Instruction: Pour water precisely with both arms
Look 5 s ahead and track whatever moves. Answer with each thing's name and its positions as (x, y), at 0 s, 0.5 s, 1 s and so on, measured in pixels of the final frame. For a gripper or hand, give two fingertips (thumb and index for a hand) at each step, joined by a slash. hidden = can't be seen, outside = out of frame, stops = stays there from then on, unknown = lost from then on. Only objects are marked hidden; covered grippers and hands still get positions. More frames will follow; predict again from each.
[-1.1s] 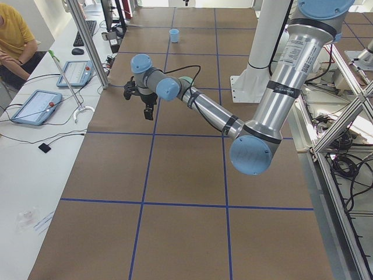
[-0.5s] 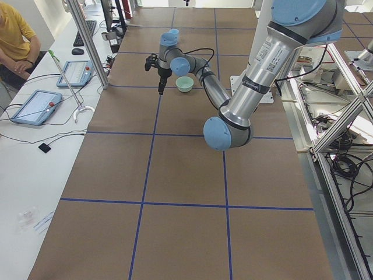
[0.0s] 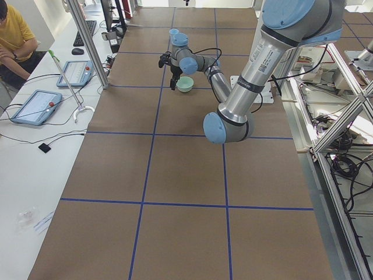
light green bowl: (185, 84) (185, 84) (185, 84) (185, 84) (185, 82) (185, 78) (182, 84) (178, 98) (175, 111) (176, 125) (179, 140)
human hand on the left: (12, 55)/(15, 59) (17, 61)/(20, 65) (12, 59)/(15, 64) (15, 64)/(18, 69) (17, 66)/(21, 71) (17, 64)/(21, 69) outside outside outside outside outside
human hand on the right: (8, 52)/(2, 54) (12, 59)/(7, 62) (11, 58)/(5, 60) (14, 62)/(9, 65) (16, 64)/(12, 68) (16, 63)/(12, 66) (20, 63)/(17, 66) (26, 63)/(25, 67) (33, 63)/(33, 68) (40, 57)/(41, 61) (47, 48)/(50, 49)
robot's left gripper: (179, 91)/(183, 81) (184, 93)/(185, 83) (185, 92)/(185, 83) (184, 95)/(185, 87) (184, 91)/(184, 90) (185, 86)/(185, 86) (180, 82)/(180, 82) (175, 93)/(175, 93) (171, 114)/(171, 113) (173, 136)/(173, 135) (176, 153)/(177, 153)

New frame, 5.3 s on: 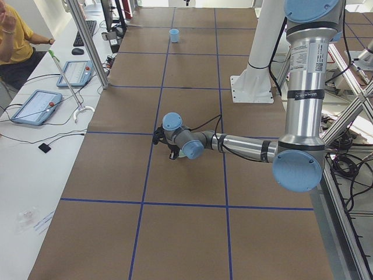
human hand on the left: (9, 16)/(4, 9) (7, 13)/(2, 6) (6, 13)/(2, 6) (12, 24)/(10, 19) (24, 42)/(24, 40) (35, 61)/(38, 62) (37, 63)/(40, 64) outside outside outside outside
robot's left gripper: (177, 156)/(177, 155) (175, 159)/(178, 151) (160, 166)/(166, 149) (150, 185)/(159, 166) (150, 208)/(158, 186) (157, 222)/(163, 200) (165, 228)/(171, 206) (171, 231)/(176, 209) (172, 232)/(177, 209) (174, 234)/(178, 211) (178, 236)/(181, 213)

